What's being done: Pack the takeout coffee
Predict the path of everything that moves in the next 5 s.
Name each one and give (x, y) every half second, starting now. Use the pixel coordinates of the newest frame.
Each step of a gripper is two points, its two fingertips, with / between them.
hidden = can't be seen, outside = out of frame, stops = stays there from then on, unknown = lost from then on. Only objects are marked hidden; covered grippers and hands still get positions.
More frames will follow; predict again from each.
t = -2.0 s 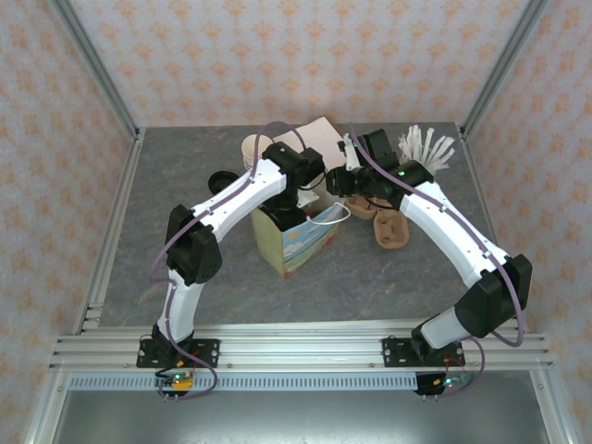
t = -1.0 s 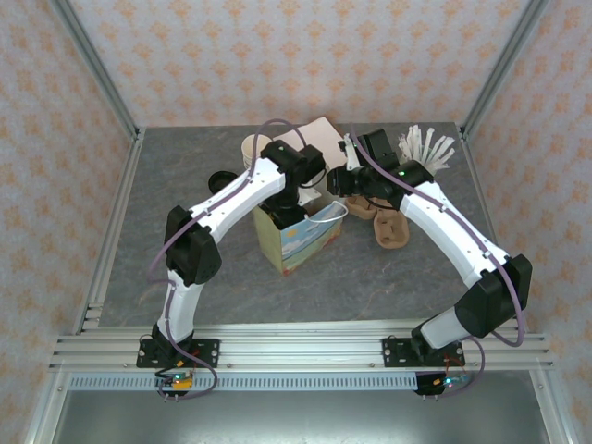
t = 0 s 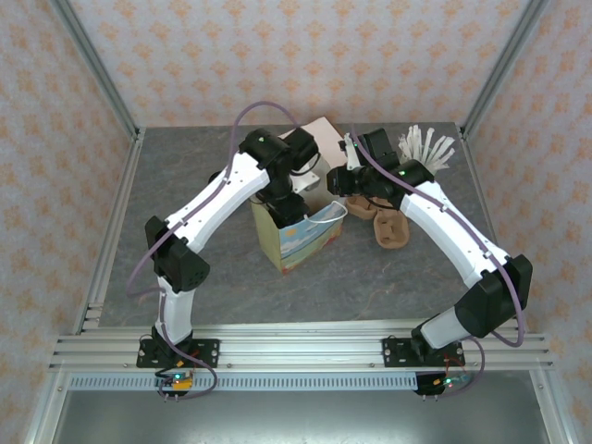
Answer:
robot's left gripper: (277, 207)/(296, 223) (273, 196)/(293, 213) (269, 190)/(289, 208) (276, 204)/(295, 222) (276, 214)/(292, 232) (275, 223)/(291, 239) (275, 223)/(291, 239) (275, 221)/(293, 239) (276, 218)/(296, 241) (275, 209)/(297, 232) (267, 189)/(292, 213)

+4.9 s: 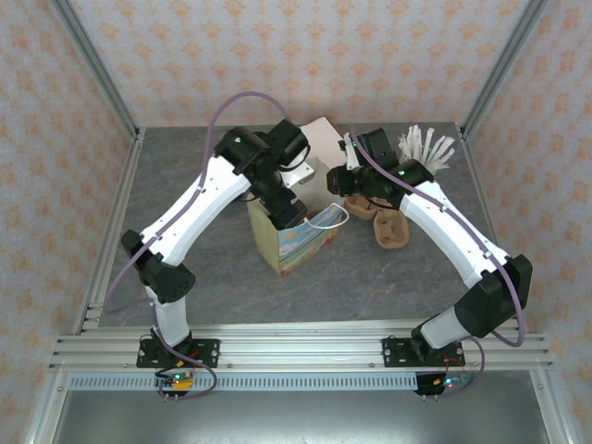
robot's left gripper: (269, 193)/(293, 218) (267, 182)/(292, 205) (263, 172)/(291, 193) (258, 168)/(288, 188) (235, 156)/(268, 165) (225, 153)/(259, 158) (225, 151)/(260, 157) (228, 152)/(262, 158) (228, 152)/(262, 158) (228, 152)/(262, 158) (229, 156)/(263, 163)
robot's right gripper: (331, 181)/(341, 181) (330, 181)/(341, 180) (322, 170)/(344, 169) (317, 159)/(348, 159) (342, 134)/(376, 138) (424, 143)/(445, 150) (431, 131)/(443, 136) (427, 133)/(432, 135) (431, 131)/(432, 131) (444, 119)/(446, 120) (438, 129)/(443, 131)

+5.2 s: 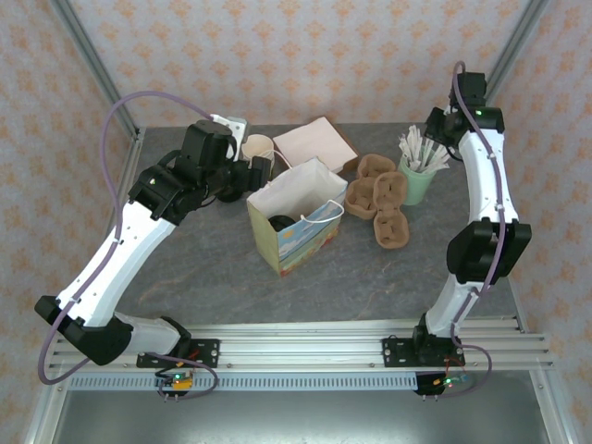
white wrapped straw: (426, 163) (426, 163) (425, 163) (417, 149) (407, 132) (397, 114) (364, 140) (325, 177) (287, 214) hidden hidden
robot's left gripper: (229, 156)/(263, 163) (229, 156)/(263, 163) (229, 156)/(263, 163) (229, 155)/(263, 164) (229, 155)/(263, 164) (226, 162)/(259, 169) (220, 163)/(255, 170) (218, 166)/(253, 173) (219, 169)/(253, 176) (198, 160)/(230, 155) (201, 164)/(231, 158)
robot's right gripper: (433, 131)/(438, 133) (432, 132)/(437, 135) (432, 138)/(438, 140) (433, 136)/(436, 137) (441, 128)/(441, 128) (435, 88)/(435, 88) (339, 113)/(339, 113) (315, 145)/(315, 145) (307, 163)/(324, 158) (361, 147)/(385, 149) (342, 131)/(360, 134)

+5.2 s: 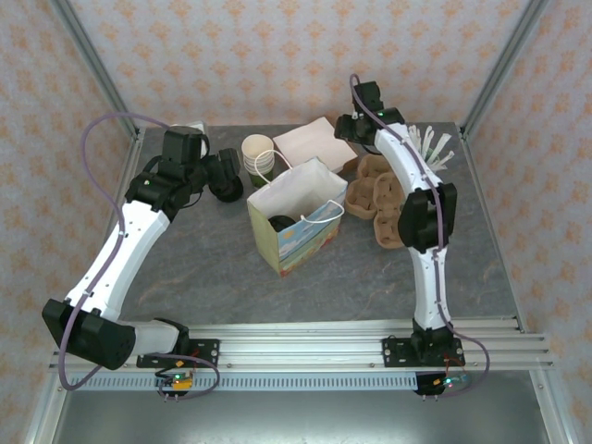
white paper napkin: (314, 148) (314, 148) (314, 148) (316, 144) (317, 140) (318, 138) (321, 138) (324, 138) (319, 145) (314, 153) (312, 156)
robot's left gripper: (201, 163)/(231, 158) (200, 162)/(230, 156) (200, 162)/(230, 156) (201, 162)/(231, 156) (203, 162)/(233, 157) (204, 160)/(233, 154) (207, 155)/(236, 151) (203, 157)/(234, 153) (203, 158)/(233, 154) (238, 127)/(265, 139) (284, 121)/(289, 129)
robot's right gripper: (340, 131)/(357, 134) (335, 145)/(349, 146) (336, 151)/(344, 151) (338, 149)/(342, 149) (339, 145)/(339, 145) (351, 100)/(351, 100) (370, 92)/(370, 92) (349, 128)/(349, 128) (346, 119)/(346, 119) (336, 138)/(336, 138) (333, 136)/(333, 136)

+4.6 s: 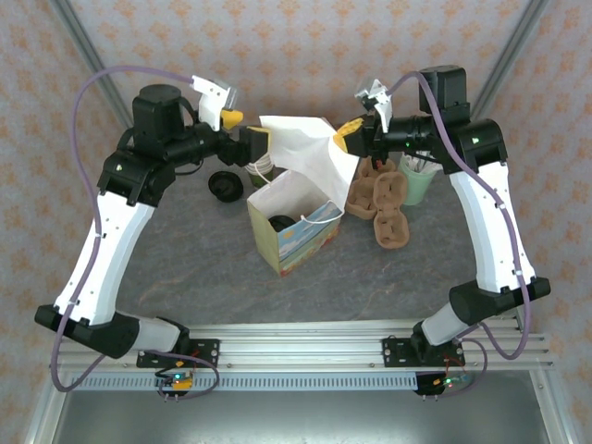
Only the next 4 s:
white paper napkin: (313, 154) (312, 156) (305, 166) (302, 181) (300, 194) (302, 195) stops
robot's left gripper: (242, 116)/(269, 132) (290, 131)/(292, 134) (277, 159)/(278, 159) (273, 168)/(274, 168) (279, 183)/(289, 188) (282, 182)/(296, 190) (166, 180)/(207, 175) (157, 216)/(192, 207) (164, 199)/(197, 191)
robot's right gripper: (335, 139)/(335, 139) (333, 133)/(333, 133) (322, 131)/(329, 124) (325, 126)/(338, 117) (330, 130)/(345, 124) (344, 136)/(362, 133) (412, 185)/(451, 195) (418, 207)/(451, 221) (415, 209)/(445, 221)

